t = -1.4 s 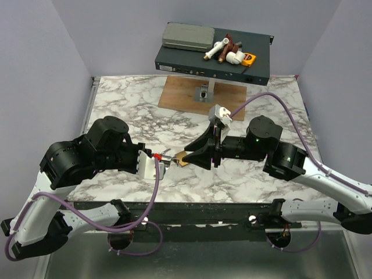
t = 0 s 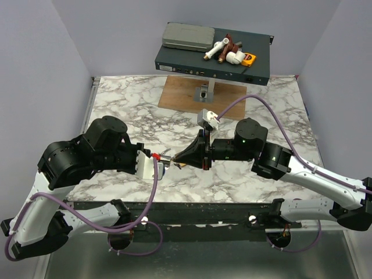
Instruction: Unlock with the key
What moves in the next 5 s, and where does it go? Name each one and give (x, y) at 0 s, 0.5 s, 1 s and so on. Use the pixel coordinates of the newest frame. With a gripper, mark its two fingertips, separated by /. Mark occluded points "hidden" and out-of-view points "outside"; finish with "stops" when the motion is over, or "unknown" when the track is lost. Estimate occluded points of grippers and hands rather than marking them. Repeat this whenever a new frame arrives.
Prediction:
blue cable lock: (139, 156) (138, 156) (138, 153) (139, 148) (140, 141) (143, 136) (150, 139) (158, 141) (165, 147) (172, 153) (174, 154)
small silver key: (176, 162) (172, 164) (171, 162) (172, 156) (174, 148) (177, 142) (183, 141) (189, 140) hidden hidden hidden
robot's left gripper: (147, 155)/(146, 157) (145, 155)/(144, 157) (143, 149)/(143, 151) (146, 134)/(146, 136) (147, 127)/(147, 129) (149, 116)/(149, 118) (153, 115)/(153, 117) (160, 132)/(160, 133) (175, 159)/(176, 161) (197, 163)/(198, 164) (203, 155)/(212, 166)
robot's right gripper: (175, 158)/(175, 157) (172, 160)/(172, 160) (170, 158)/(170, 158) (173, 150)/(173, 150) (174, 141)/(174, 141) (176, 137)/(176, 137) (186, 134)/(190, 129) (208, 129)/(216, 122) (219, 127)/(230, 122) (229, 125)/(241, 122) (226, 127)/(241, 125)

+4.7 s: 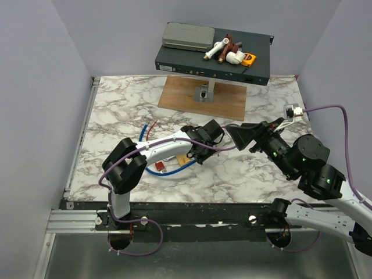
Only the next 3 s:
robot's left gripper: (201, 160)/(202, 162) (199, 150)/(210, 163) (138, 124)/(154, 134) (109, 133)/(127, 134) (116, 130)/(134, 132) (124, 128)/(143, 132) (116, 124)/(137, 126)
robot's right gripper: (228, 125)/(241, 123) (224, 126)/(242, 125) (215, 129)/(236, 129) (253, 126)/(272, 134) (261, 125)/(279, 133) (255, 128)/(274, 132) (255, 126)/(273, 131)

